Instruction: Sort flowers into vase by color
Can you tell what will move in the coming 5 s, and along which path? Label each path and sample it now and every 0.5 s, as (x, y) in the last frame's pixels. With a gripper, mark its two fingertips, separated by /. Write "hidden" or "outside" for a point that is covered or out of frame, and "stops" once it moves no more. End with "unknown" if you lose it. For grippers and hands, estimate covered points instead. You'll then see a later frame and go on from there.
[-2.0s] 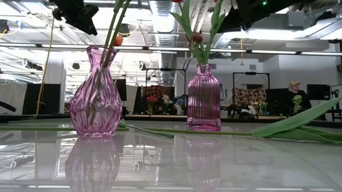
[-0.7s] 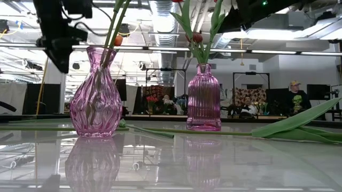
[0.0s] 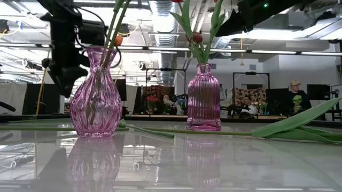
short orange tulip: (47, 121) (47, 121) (47, 121) (47, 121) (47, 121) (47, 121) (47, 121) (46, 121) (50, 114) (58, 103) (64, 89)
robot's left gripper: (63, 95)/(67, 97) (56, 108)/(58, 112) (53, 111)/(55, 115) (42, 109)/(45, 114) (38, 119)/(42, 123) (39, 119)/(43, 124) (40, 122)/(42, 125) (42, 125)/(42, 125) (51, 118)/(51, 118) (59, 105)/(59, 105) (64, 89)/(64, 89)

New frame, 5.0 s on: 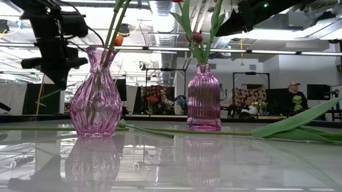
short orange tulip: (64, 89) (97, 50) (102, 45) (101, 38) (101, 36) (102, 35) (104, 35) (105, 38) (107, 43) (107, 44) (106, 49)
robot's left gripper: (64, 89)/(64, 89) (93, 59)/(93, 59) (102, 57)/(102, 57) (99, 61)/(99, 61) (100, 59)/(100, 59) (99, 61)/(99, 61) (100, 58)/(100, 58) (100, 65)/(100, 65) (99, 70)/(99, 70) (99, 70)/(99, 70) (96, 75)/(96, 75)

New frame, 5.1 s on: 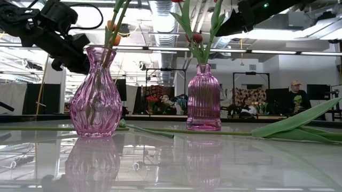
short orange tulip: (106, 50) (108, 51) (107, 51) (106, 53) (105, 61) (102, 66) stops
robot's left gripper: (96, 75)/(96, 75) (96, 74)/(96, 74) (95, 75)/(95, 75) (94, 74)/(96, 75) (93, 74)/(98, 75) (91, 68)/(96, 69) (91, 66)/(95, 65) (98, 69)/(100, 64) (93, 92)/(99, 85) (100, 106)/(108, 99) (106, 118)/(114, 110)

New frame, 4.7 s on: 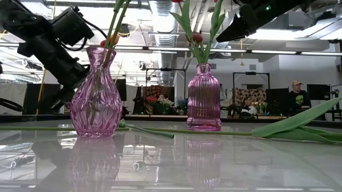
short red tulip: (130, 127) (131, 127) (131, 127) (132, 127) (142, 108) (152, 89) (162, 68) (174, 48) (183, 32) (188, 17) (190, 20)
robot's left gripper: (99, 113)/(108, 106) (104, 124)/(113, 117) (112, 124)/(120, 117) (116, 124)/(123, 119) (120, 121)/(120, 121) (146, 84)/(146, 84) (155, 54)/(155, 54) (172, 33)/(172, 33) (181, 14)/(181, 14) outside outside
robot's right gripper: (218, 40)/(219, 41) (218, 40)/(219, 41) (219, 41)/(220, 43) (219, 41)/(220, 43) (219, 41)/(220, 43) (219, 41)/(220, 42) (220, 36)/(221, 38) (219, 33)/(220, 35) stops

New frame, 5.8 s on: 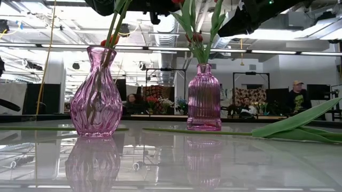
short red tulip: (193, 25) (195, 27) (196, 30) (198, 36) (199, 44) (200, 49) stops
robot's left gripper: (188, 4)/(188, 4) (191, 9)/(191, 9) (193, 8)/(193, 8) (195, 13)/(195, 13) (199, 23)/(199, 23) (195, 32)/(199, 30) (179, 24)/(183, 22) (188, 27)/(192, 25) (179, 31)/(183, 30) (149, 33)/(152, 30) (116, 47)/(116, 43)

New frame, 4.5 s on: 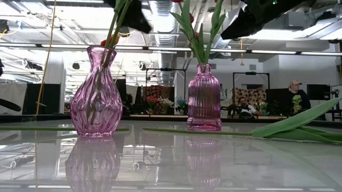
long-stemmed tulip with broad leaves: (51, 129) (51, 129) (51, 129) (51, 129) (51, 129) (51, 130) (51, 131) (50, 120) (45, 92) (41, 63) (38, 46)
robot's left gripper: (149, 33)/(152, 30) (116, 47)/(116, 43) (77, 56)/(76, 48) (10, 71)/(2, 57) outside outside outside outside outside (34, 68)/(34, 68) (79, 31)/(79, 31)
robot's right gripper: (222, 36)/(223, 38) (222, 36)/(223, 39) (223, 37)/(224, 39) (223, 37)/(224, 39) (223, 37)/(224, 39) (223, 37)/(224, 39) (223, 37)/(224, 39) (223, 37)/(224, 39) (222, 36)/(223, 38) (222, 36)/(223, 38) (221, 27)/(221, 29)

